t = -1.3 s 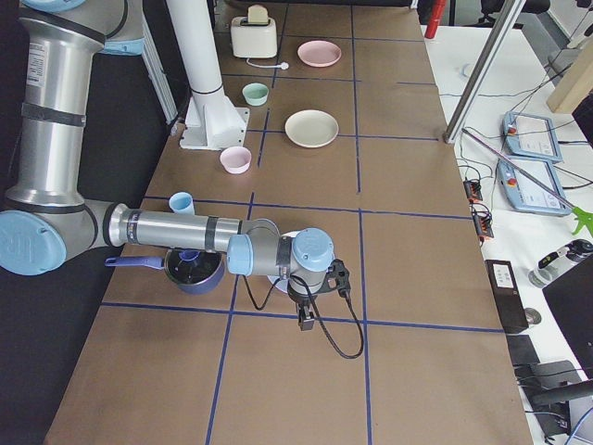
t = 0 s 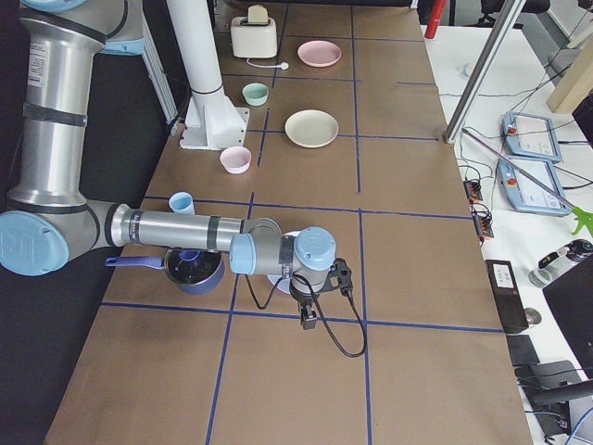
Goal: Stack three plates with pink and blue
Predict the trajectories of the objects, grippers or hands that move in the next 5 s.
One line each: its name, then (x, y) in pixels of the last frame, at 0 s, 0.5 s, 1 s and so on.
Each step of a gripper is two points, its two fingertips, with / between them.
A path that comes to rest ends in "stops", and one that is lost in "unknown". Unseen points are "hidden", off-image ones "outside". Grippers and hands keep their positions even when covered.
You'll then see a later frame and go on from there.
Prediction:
pink plate: (319, 53) (319, 53) (319, 53) (319, 53) (324, 65) (329, 79) (335, 92) (323, 108) (316, 118) (312, 124) (310, 127)
robot's left gripper: outside/(323, 4) (326, 24)/(323, 30) (322, 39)/(321, 46) (321, 44)/(320, 49) (318, 49)/(318, 50) (330, 53)/(330, 54) (334, 81)/(334, 81) (318, 103)/(318, 103) (314, 104)/(314, 106) (332, 76)/(331, 80) (342, 44)/(337, 49)

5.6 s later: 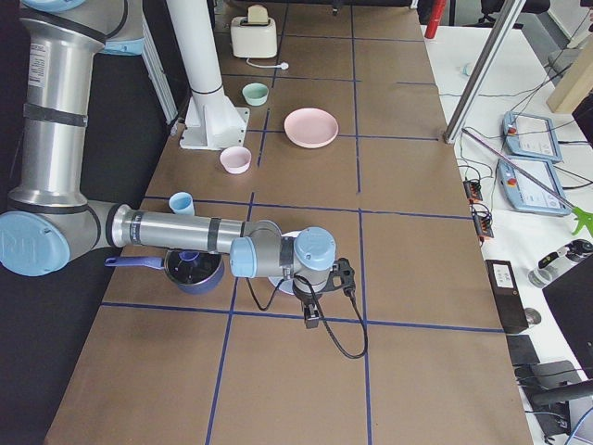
blue plate: (299, 262) (299, 262) (299, 262) (300, 261) (300, 259) (308, 222) (317, 176) (322, 141) (317, 134) (312, 128) (311, 126)
robot's left gripper: (335, 3)/(331, 10) outside/(320, 1) stops
robot's right gripper: (304, 286)/(309, 317) (307, 279)/(307, 309) (304, 277)/(303, 305) (300, 280)/(300, 301) (300, 290)/(300, 291) (300, 273)/(300, 275) (316, 214)/(316, 215) (319, 156)/(318, 157) (311, 137)/(310, 138) (308, 136)/(306, 141) (325, 138)/(322, 157)

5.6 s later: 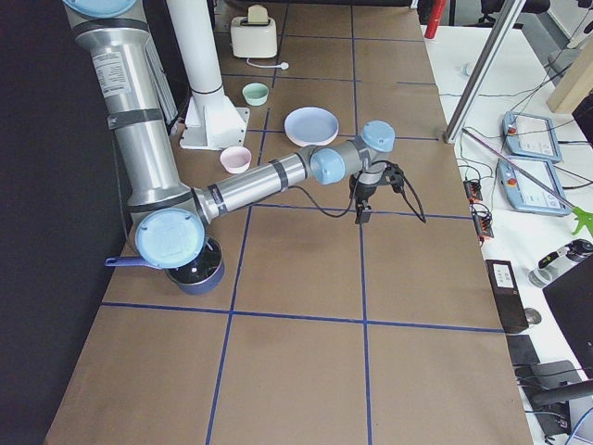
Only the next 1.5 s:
robot's right gripper: (351, 199)/(357, 223) (323, 269)/(330, 299) (302, 289)/(306, 321) (301, 289)/(304, 322)

